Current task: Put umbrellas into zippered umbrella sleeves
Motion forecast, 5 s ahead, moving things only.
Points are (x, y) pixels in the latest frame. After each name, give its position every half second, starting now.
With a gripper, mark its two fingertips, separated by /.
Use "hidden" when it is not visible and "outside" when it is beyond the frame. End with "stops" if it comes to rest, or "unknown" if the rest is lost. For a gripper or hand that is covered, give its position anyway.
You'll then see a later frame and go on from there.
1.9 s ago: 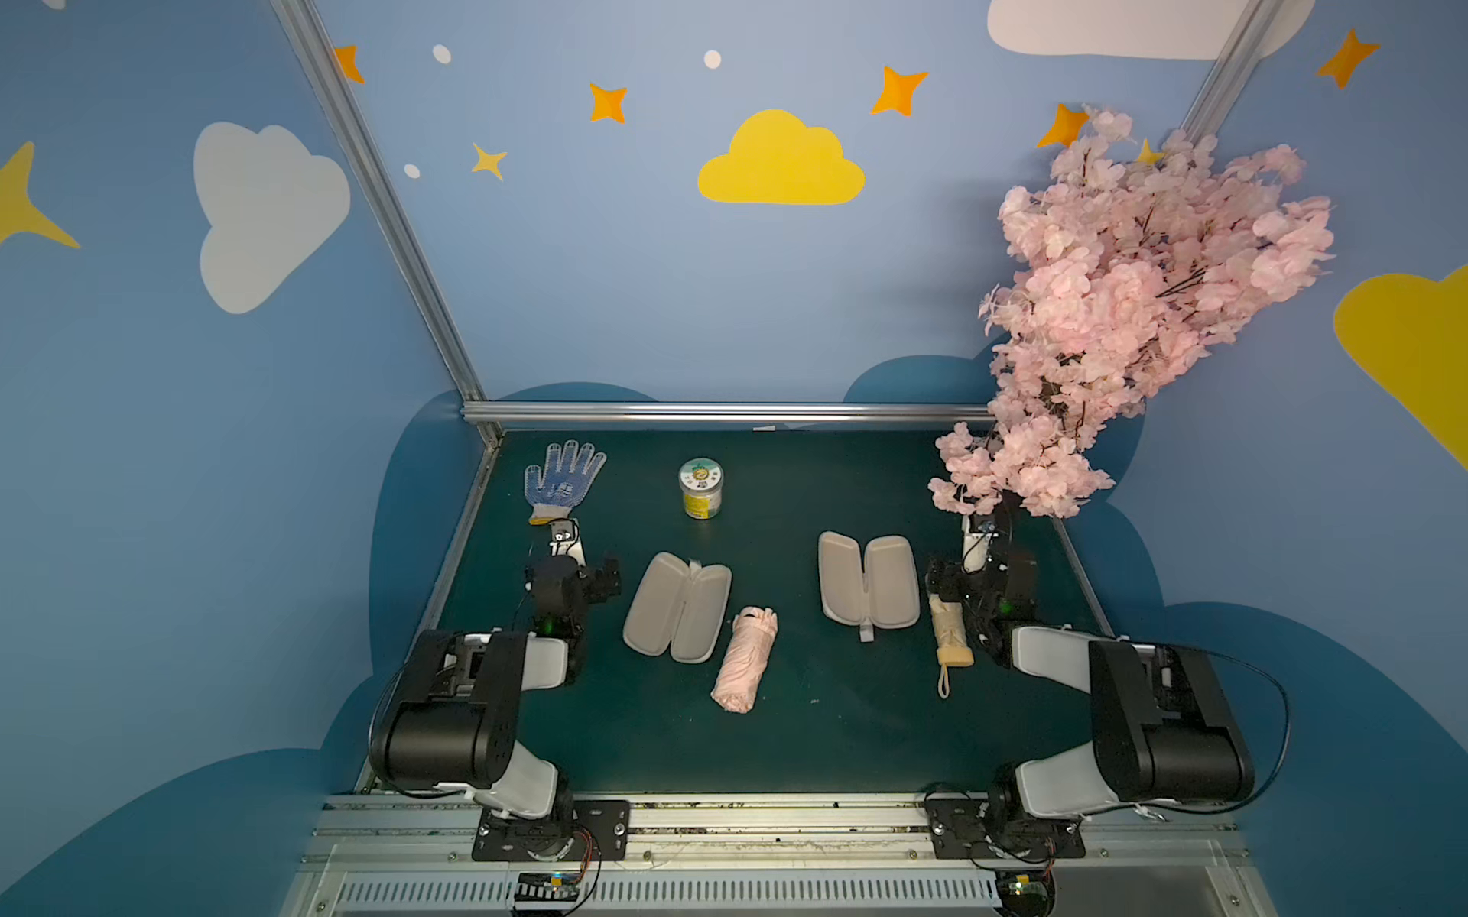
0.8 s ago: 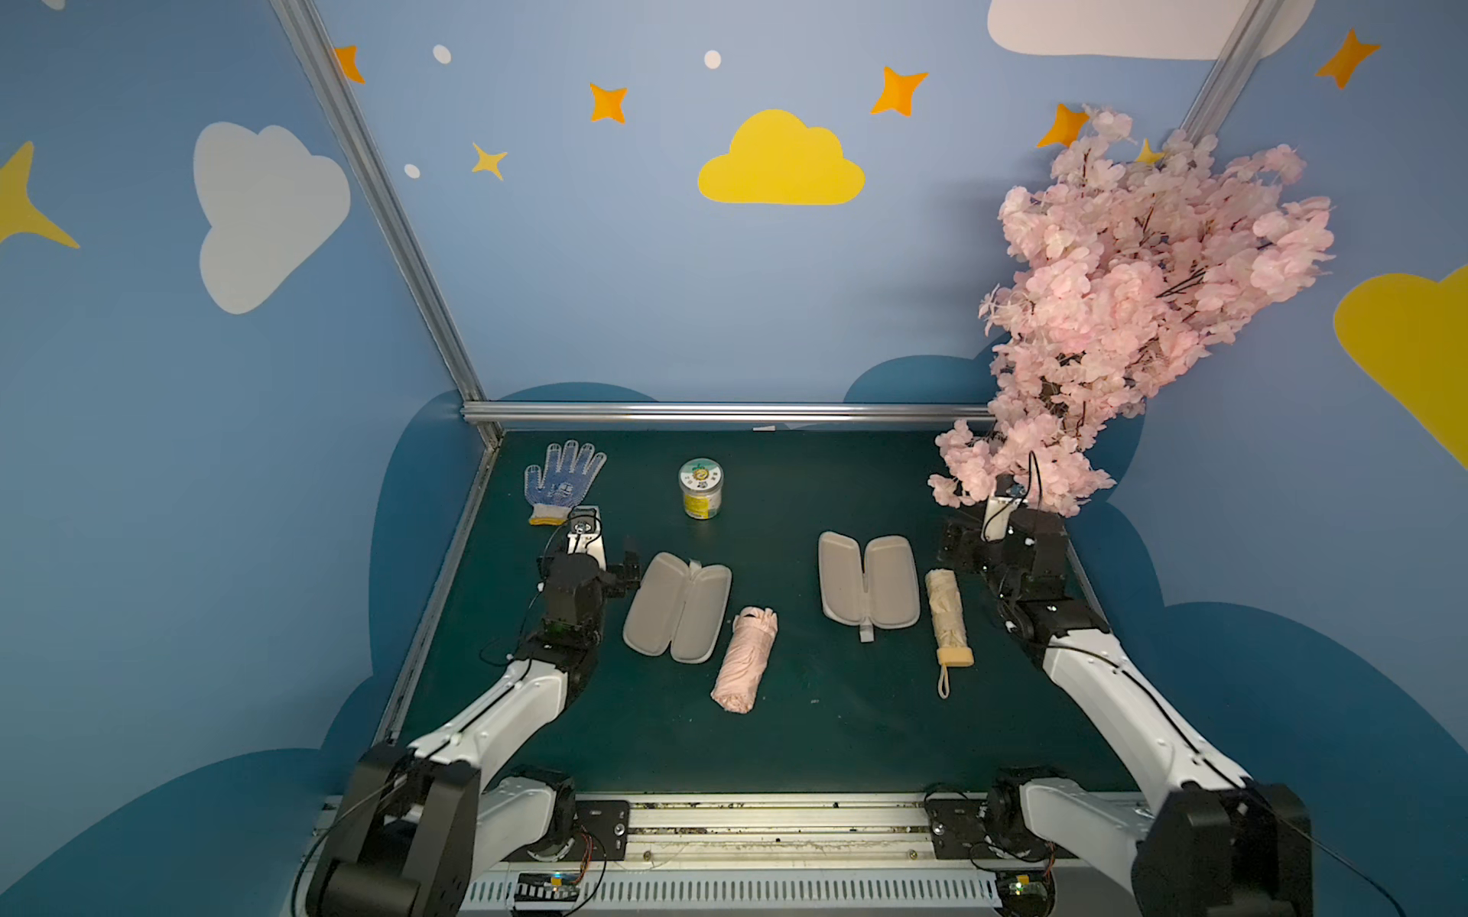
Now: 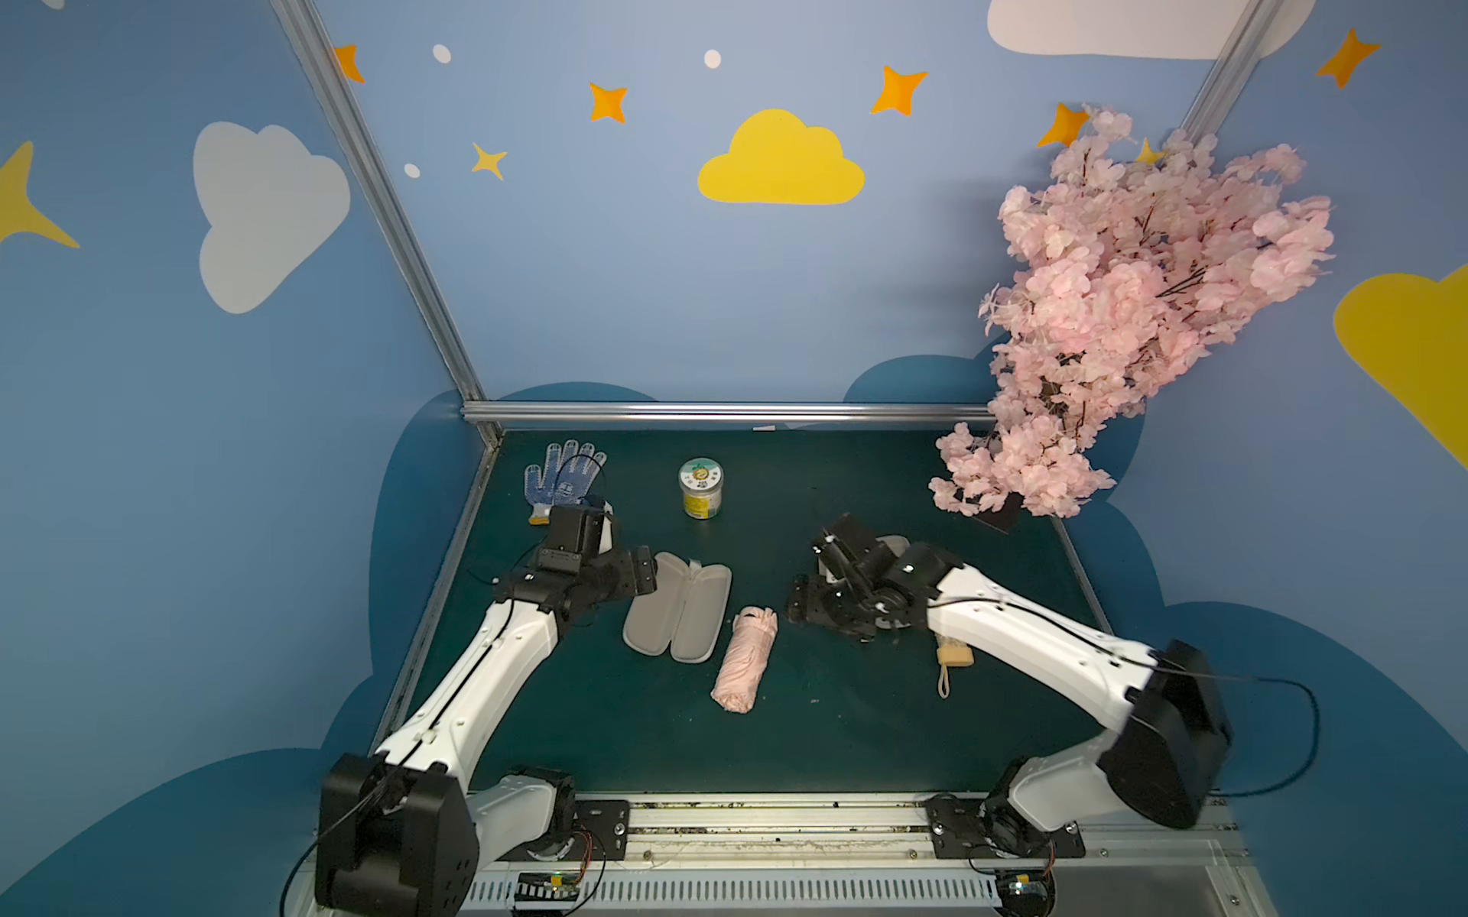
pink folded umbrella: (743, 660) (752, 659) (794, 652) (796, 643) (753, 631) (714, 626) (708, 642) (705, 642) (704, 642) hidden hidden
black zippered sleeve with grey lining: (677, 608) (683, 609) (715, 615) (731, 621) (729, 626) (726, 632) (726, 635) (725, 633) (716, 636) stops
left gripper: (654, 585)/(651, 555) (665, 611)/(658, 591) (689, 639)/(682, 623) (700, 655)/(693, 641) (696, 658)/(688, 646) (692, 660)/(683, 650) (689, 662)/(681, 653) (686, 663)/(679, 653) (686, 663)/(679, 653) (684, 663)/(679, 653) (682, 650)/(675, 639)
right gripper: (789, 617)/(796, 585) (751, 640)/(757, 612) (789, 632)/(790, 609) (790, 624)/(788, 604) (747, 615)/(747, 596) (709, 611)/(709, 593) (700, 626)/(705, 609) (738, 569)/(747, 550) (724, 601)/(722, 586) (709, 625)/(699, 604) (708, 626)/(699, 609)

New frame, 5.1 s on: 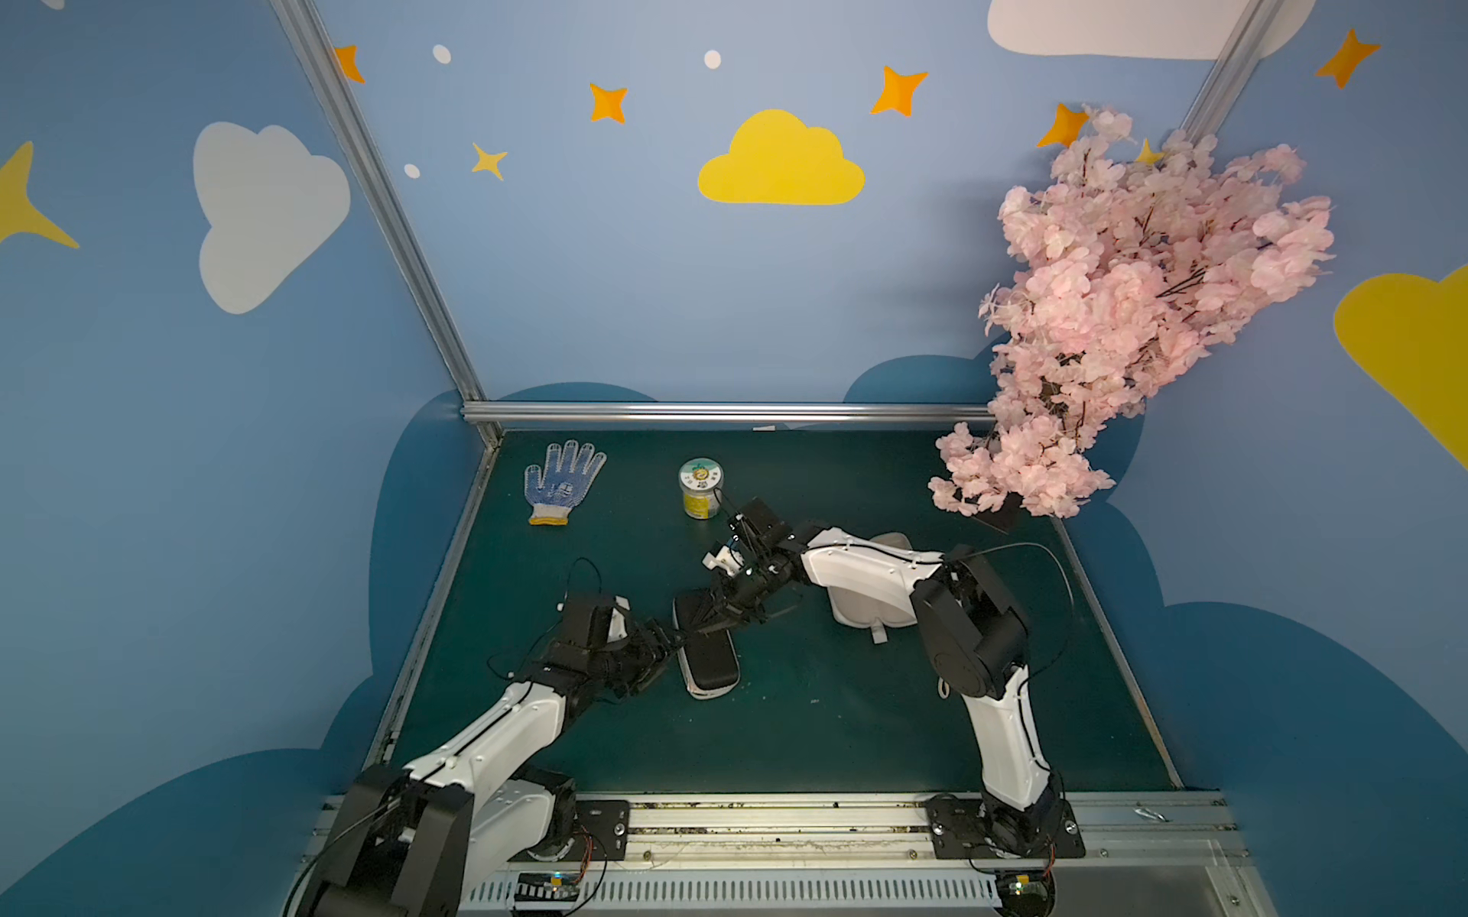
black zippered sleeve with grey lining: (707, 642) (718, 633) (707, 635) (712, 635) (715, 633) (710, 625) (704, 615) (697, 605) (701, 589) (710, 557) (722, 555)
left gripper: (681, 646)/(674, 635) (690, 644)/(686, 626) (684, 651)/(684, 624) (687, 651)/(684, 633) (692, 653)/(687, 639) (689, 651)/(684, 633) (684, 647)/(678, 625) (679, 644)/(672, 617) (687, 615)/(688, 590) (696, 571)/(712, 552) (704, 569)/(725, 551)
right gripper: (709, 626)/(700, 610) (748, 603)/(739, 587) (732, 637)/(725, 610) (749, 632)/(732, 606) (745, 629)/(725, 609) (740, 621)/(723, 604) (736, 612)/(723, 597) (732, 603)/(723, 589) (738, 588)/(732, 573) (775, 570)/(775, 561) (762, 615)/(762, 601)

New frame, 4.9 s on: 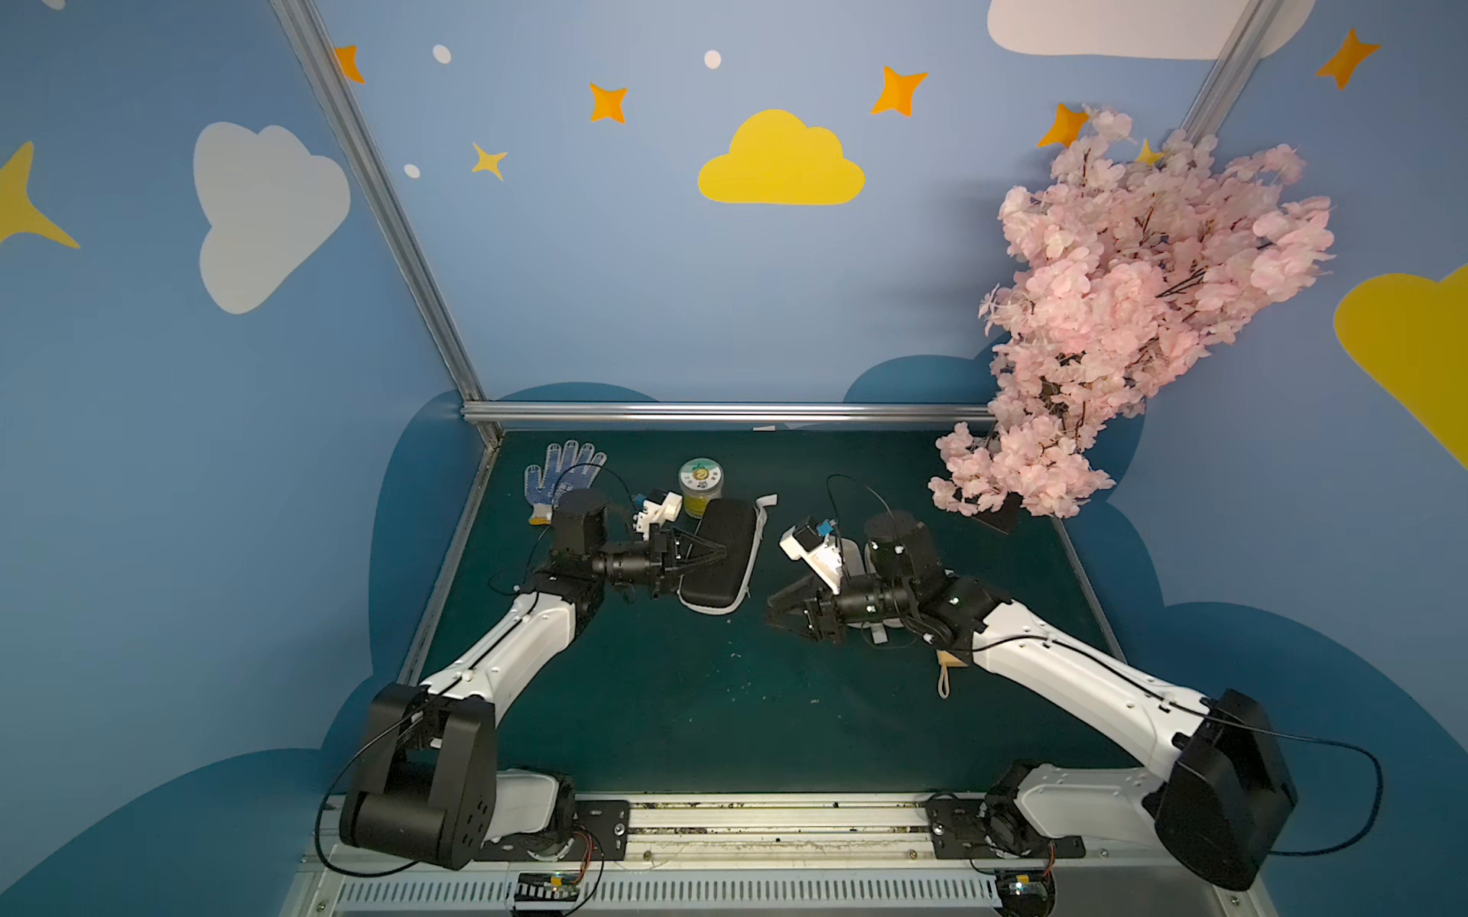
black zippered sleeve with grey lining: (723, 555) (720, 557) (719, 554) (714, 547) (699, 553) (691, 550) (697, 541) (707, 539) (707, 537) (710, 538) (716, 556)
left gripper: (704, 569)/(725, 550) (704, 571)/(725, 552) (703, 569)/(723, 551) (698, 563)/(718, 546) (687, 570)/(702, 552) (684, 574)/(692, 552) (687, 566)/(699, 541) (694, 566)/(707, 541) (695, 564)/(707, 539) (699, 566)/(710, 542) (707, 585)/(711, 562)
right gripper: (766, 617)/(766, 603) (748, 608)/(748, 594) (744, 604)/(746, 592) (740, 603)/(743, 593) (728, 608)/(731, 598) (715, 617)/(722, 606) (762, 600)/(769, 591) (741, 597)/(747, 588) (738, 591)/(745, 581) (728, 597)/(734, 587) (733, 614)/(739, 604)

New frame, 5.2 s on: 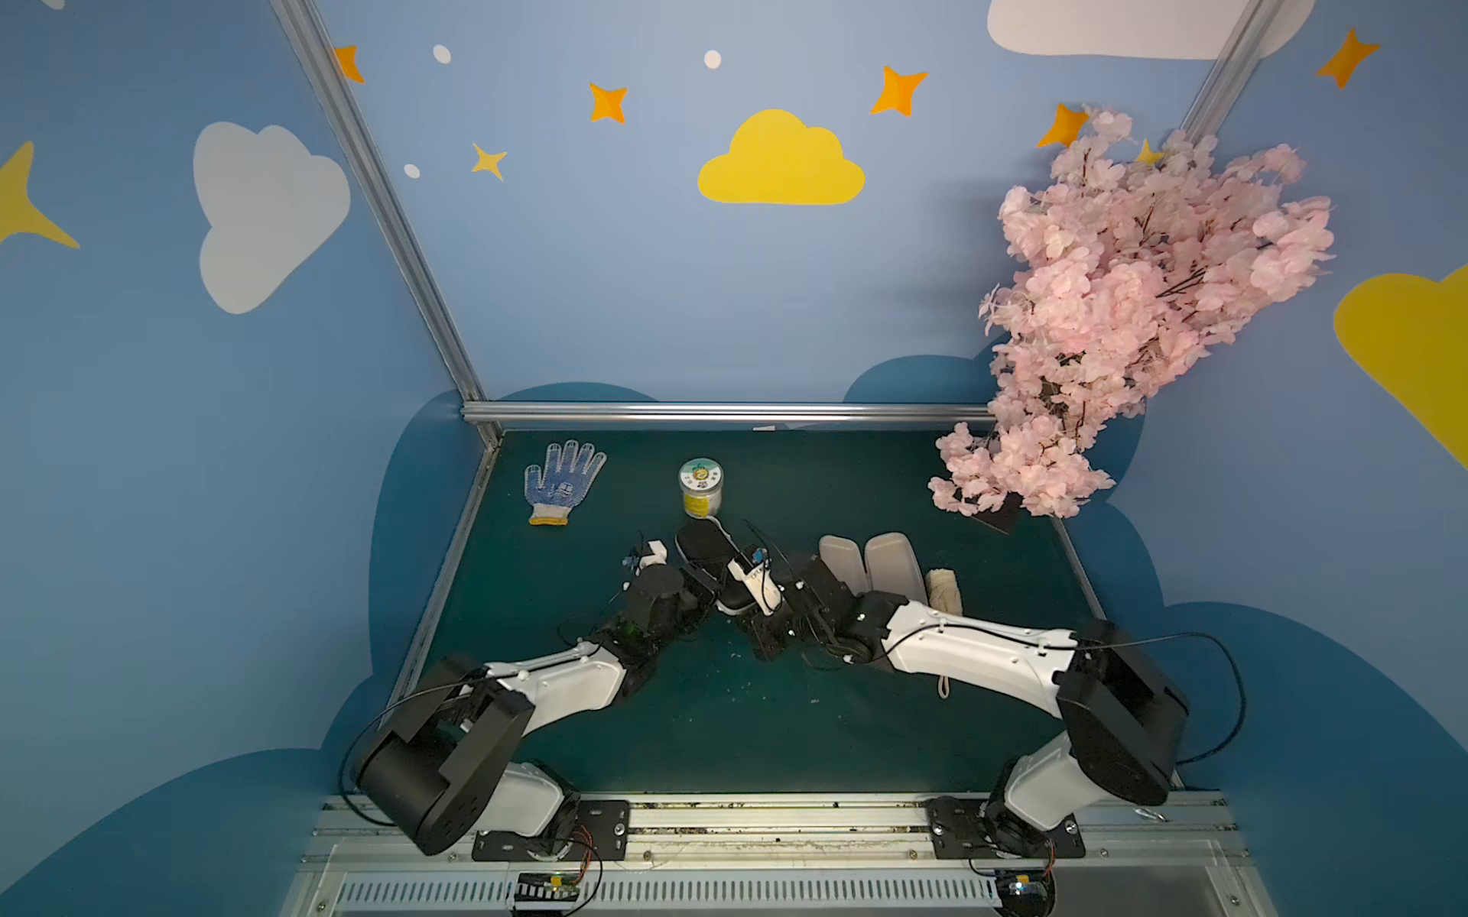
black zippered sleeve with grey lining: (718, 564) (713, 598) (712, 601) (715, 594) (707, 586) (700, 580) (700, 581) (699, 581) (703, 583) (716, 588) (723, 590)
left gripper: (711, 594)/(711, 571) (715, 621)/(713, 598) (704, 602)/(709, 582) (707, 600)/(719, 584) (704, 586)/(716, 570) (693, 562)/(706, 549) (709, 581)/(725, 570) (714, 587)/(731, 575) (697, 585)/(713, 573) (690, 588)/(705, 574) (706, 591)/(722, 579)
right gripper: (736, 621)/(743, 612) (751, 636)/(752, 622) (770, 621)/(764, 606) (771, 601)/(764, 588) (762, 585)/(755, 572) (757, 579)/(750, 568) (758, 586)/(751, 575) (753, 596)/(746, 585) (748, 601)/(741, 590) (758, 594)/(751, 582) (764, 587)/(757, 575)

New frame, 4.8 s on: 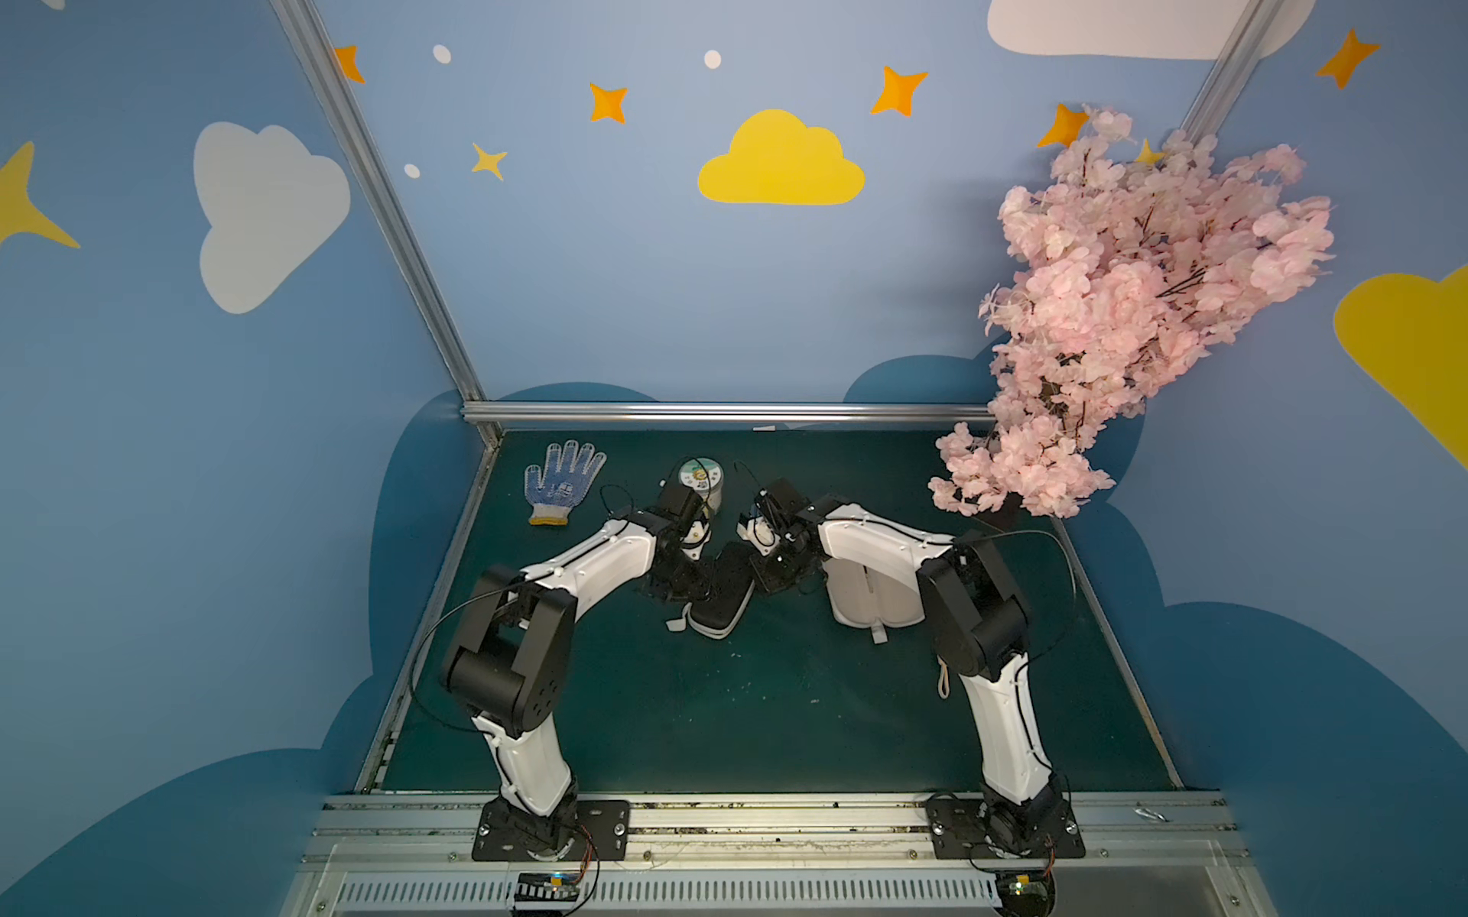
left gripper: (697, 596)/(713, 582) (718, 585)/(734, 573) (718, 582)/(734, 571) (723, 578)/(739, 566) (728, 576)/(744, 563) (713, 587)/(729, 572) (698, 589)/(712, 572) (718, 571)/(736, 559) (725, 575)/(743, 564) (718, 589)/(736, 578) (720, 598)/(739, 587)
right gripper: (764, 587)/(757, 575) (764, 587)/(757, 575) (759, 614)/(752, 603) (752, 637)/(745, 626) (761, 652)/(754, 640) (773, 654)/(766, 642) (783, 626)/(773, 614) (775, 591)/(766, 580) stops

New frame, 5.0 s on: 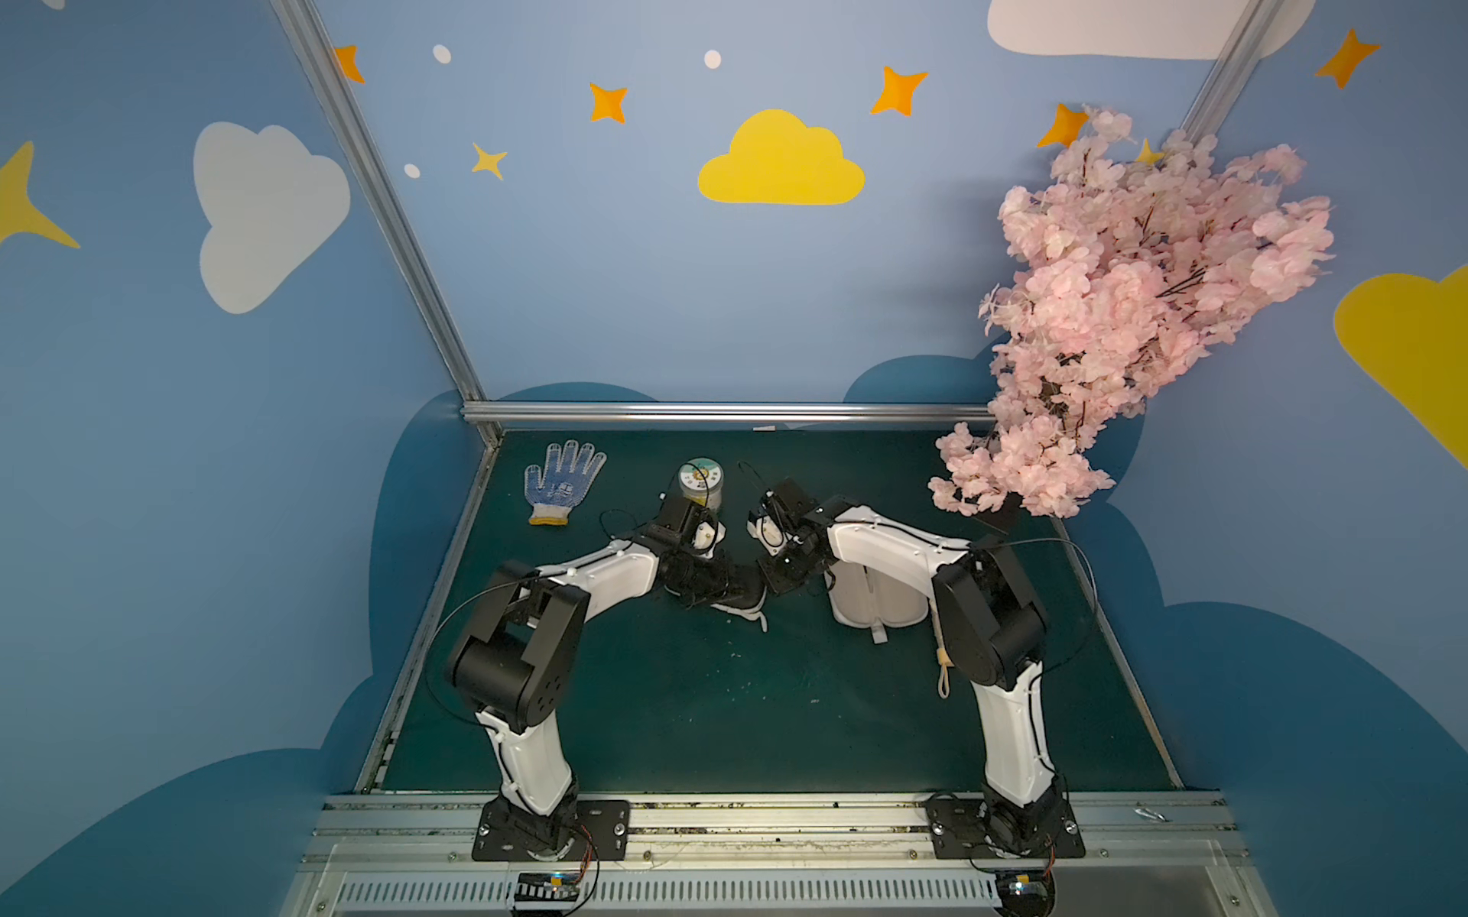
black zippered sleeve with grey lining: (716, 585) (718, 585) (718, 585) (718, 585) (718, 585) (718, 585) (722, 582) (727, 575) (722, 579) (681, 596) (638, 614)
left gripper: (720, 598)/(739, 587) (729, 596)/(745, 585) (729, 596)/(745, 585) (729, 596)/(745, 585) (729, 596)/(745, 585) (728, 596)/(744, 585) (725, 601)/(742, 589) (707, 640)/(727, 628) (645, 598)/(667, 576) (633, 576)/(655, 551) (678, 570)/(698, 547)
right gripper: (775, 591)/(766, 580) (778, 594)/(768, 582) (778, 596)/(768, 585) (777, 604)/(768, 593) (772, 622)/(764, 611) (763, 629)/(757, 617) (767, 622)/(760, 608) (748, 552)/(757, 532) (735, 567)/(728, 548) (716, 582)/(715, 560) (752, 579)/(760, 553)

